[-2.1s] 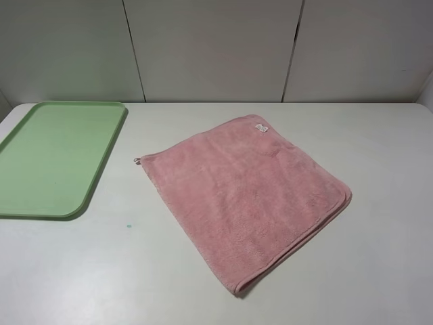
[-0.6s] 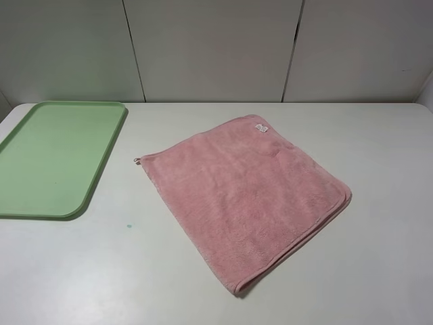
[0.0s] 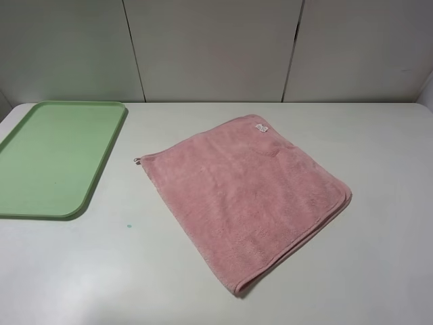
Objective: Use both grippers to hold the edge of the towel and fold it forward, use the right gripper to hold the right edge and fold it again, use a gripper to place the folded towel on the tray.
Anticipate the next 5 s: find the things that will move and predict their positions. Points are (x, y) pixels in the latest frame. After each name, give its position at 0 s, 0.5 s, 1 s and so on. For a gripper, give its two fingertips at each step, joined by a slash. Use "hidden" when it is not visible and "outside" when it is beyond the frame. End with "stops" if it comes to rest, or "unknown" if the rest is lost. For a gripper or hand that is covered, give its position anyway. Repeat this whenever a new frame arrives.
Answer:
left gripper: outside (89, 160)/(25, 148) (186, 226)/(129, 196) (242, 284)/(199, 241) (242, 294)/(206, 252) (241, 297)/(209, 256) (239, 298)/(209, 258) (237, 299)/(208, 260) (237, 298)/(208, 260) (238, 297)/(209, 259) (240, 295)/(211, 258)
right gripper: outside (404, 128)/(432, 151) (371, 138)/(430, 160) (353, 151)/(415, 174) (339, 164)/(396, 191) (333, 172)/(385, 201) (328, 185)/(378, 214) (324, 194)/(373, 223) (326, 195)/(366, 220) (330, 196)/(358, 214) (334, 197)/(350, 208)

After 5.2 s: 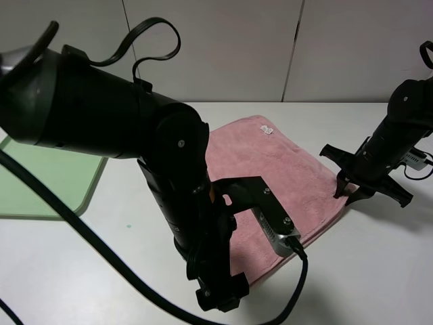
pink towel: (247, 196) (248, 196) (248, 196) (248, 196) (248, 196) (248, 196) (248, 195) (252, 195) (261, 195) (284, 198) (308, 200)
left gripper: (240, 295)/(212, 257) (257, 297)/(226, 259) (275, 304)/(242, 265) (268, 306)/(236, 270) (259, 302)/(232, 271) (244, 289)/(228, 272) (231, 279)/(226, 272) (241, 275)/(236, 269) (252, 265)/(246, 259) (279, 266)/(272, 260) (306, 265)/(298, 258)
right gripper: (336, 198)/(346, 205) (336, 197)/(344, 202) (336, 197)/(343, 200) (336, 197)/(343, 200) (336, 197)/(343, 200) (336, 197)/(343, 200) (336, 197)/(344, 200) (346, 191)/(354, 194) (359, 178)/(368, 181) (381, 162)/(393, 163) (408, 148)/(420, 147)

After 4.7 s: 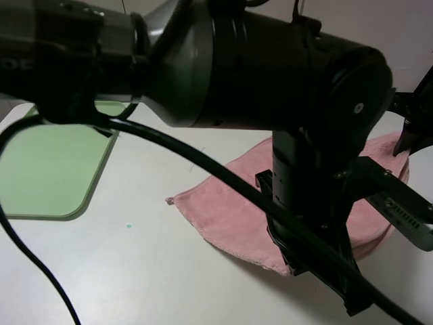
pink towel: (298, 201) (316, 198) (311, 198) (300, 199) (290, 200) (280, 200) (277, 199) (275, 198) stops
left gripper: (298, 274)/(290, 267) (313, 258)/(304, 251) (300, 248)/(292, 242) (279, 242)/(272, 236) (262, 235)/(255, 229) (245, 227)/(238, 222) (232, 218)/(226, 213) (228, 212)/(222, 207) (233, 208)/(219, 197) (241, 207)/(206, 180) (248, 207)/(194, 162)
right gripper: (394, 155)/(407, 155) (419, 142)/(431, 140) (413, 138)/(428, 137) (391, 137)/(403, 136) (368, 135)/(378, 134) (345, 131)/(353, 130) (328, 124)/(336, 124) (322, 124)/(331, 125) (313, 122)/(328, 126) (299, 112)/(330, 125) (284, 102)/(332, 125)

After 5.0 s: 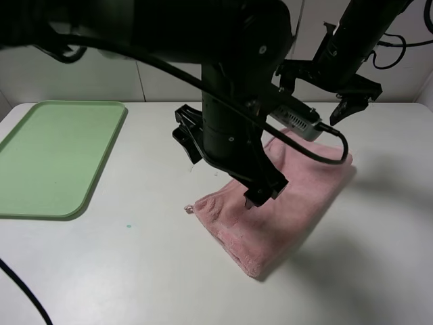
left gripper: (248, 207)/(194, 162) (249, 166)/(184, 122) (188, 156)/(136, 158) (71, 203)/(29, 158) outside outside outside outside outside outside outside
right gripper: (284, 102)/(332, 125) (311, 90)/(369, 92) (325, 86)/(385, 79) (327, 87)/(385, 76) (326, 86)/(384, 75) (325, 85)/(382, 75) (325, 85)/(382, 75) (324, 85)/(382, 75) (324, 85)/(382, 76) (312, 101)/(360, 83) (306, 134)/(340, 109)

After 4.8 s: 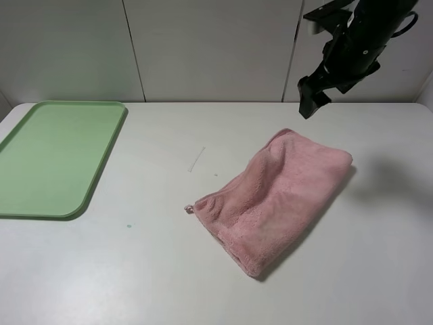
pink towel: (272, 199) (272, 199) (272, 199) (272, 200) (272, 200) (274, 198) (301, 166) (321, 142) (335, 128) (336, 123) (336, 120)
right gripper: (305, 118)/(343, 93) (307, 159)/(335, 134) (315, 166)/(340, 144) (314, 169)/(337, 150) (314, 169)/(325, 159) (316, 166)/(321, 161) (333, 134)/(338, 128) (352, 106)/(357, 101) (369, 87)/(375, 81) (366, 86)/(371, 81) (360, 87)/(366, 82)

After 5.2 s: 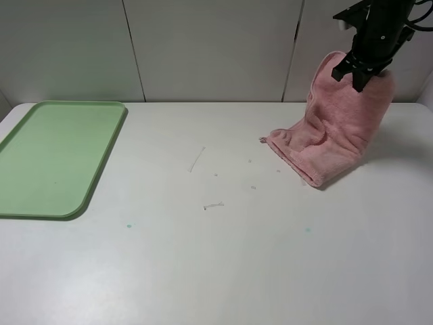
pink towel: (335, 122) (325, 132) (322, 135) (319, 139) (315, 143) stops
right gripper: (358, 91)/(363, 86) (334, 112)/(340, 106) (326, 112)/(338, 103) (315, 108)/(339, 94) (304, 105)/(340, 84) (313, 94)/(360, 74) (355, 136)/(408, 113) (404, 172)/(432, 151) outside outside outside

